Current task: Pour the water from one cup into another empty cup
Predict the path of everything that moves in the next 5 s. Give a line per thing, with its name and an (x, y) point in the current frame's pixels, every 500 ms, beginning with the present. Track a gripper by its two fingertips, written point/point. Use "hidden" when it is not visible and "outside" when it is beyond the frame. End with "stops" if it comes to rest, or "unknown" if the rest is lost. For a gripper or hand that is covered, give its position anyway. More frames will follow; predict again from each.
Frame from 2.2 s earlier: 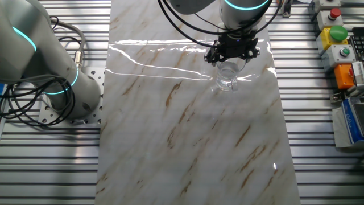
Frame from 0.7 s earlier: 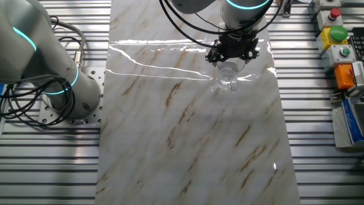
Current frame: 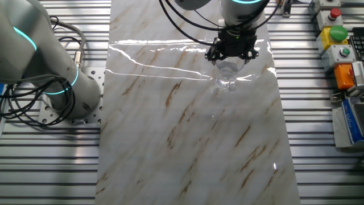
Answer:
clear glass mug with handle: (229, 72) (230, 68) (235, 69) (237, 71) (237, 72) (237, 72) (236, 73) (230, 78) (230, 78) (233, 75) (234, 75)
gripper: (215, 63)/(244, 62) (217, 59)/(246, 59) (222, 61)/(253, 61) (223, 63)/(255, 63) (224, 63)/(255, 63) (223, 62)/(255, 64) (223, 62)/(255, 64) (217, 68)/(250, 71) (217, 67)/(249, 71) (220, 64)/(251, 69) (220, 63)/(252, 69)

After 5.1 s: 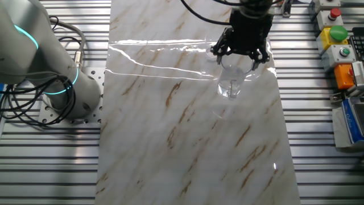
clear glass mug with handle: (234, 75) (233, 75) (233, 75) (233, 75) (233, 74) (220, 70) (215, 69) (218, 67) (220, 65) (221, 63) (221, 63)
gripper: (221, 63)/(252, 69) (220, 64)/(251, 69) (220, 64)/(252, 68) (220, 63)/(252, 69) (219, 65)/(251, 66) (204, 61)/(235, 62) (201, 61)/(232, 61) (205, 58)/(235, 57) (207, 55)/(237, 56) (207, 52)/(237, 54) (208, 51)/(238, 52)

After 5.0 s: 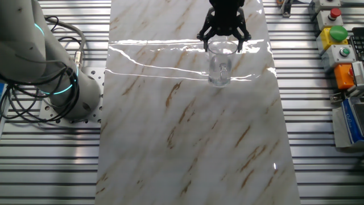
gripper: (208, 51)/(238, 52) (209, 50)/(238, 51) (209, 50)/(238, 50) (208, 50)/(238, 50) (208, 48)/(238, 48) (208, 47)/(237, 46) stops

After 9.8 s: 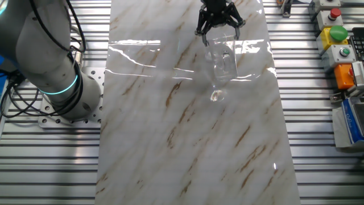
clear glass mug with handle: (224, 58) (223, 59) (222, 60) (221, 61) (220, 62) (221, 64) (222, 68) (224, 73) (225, 77) (226, 81) (225, 84)
gripper: (208, 45)/(237, 39) (207, 47)/(237, 41) (207, 48)/(236, 44) (206, 51)/(236, 48) (205, 55)/(235, 52) (205, 57)/(235, 54) (207, 62)/(237, 59) (209, 67)/(239, 64) (212, 72)/(242, 68) (213, 74)/(242, 72) (212, 75)/(241, 74)

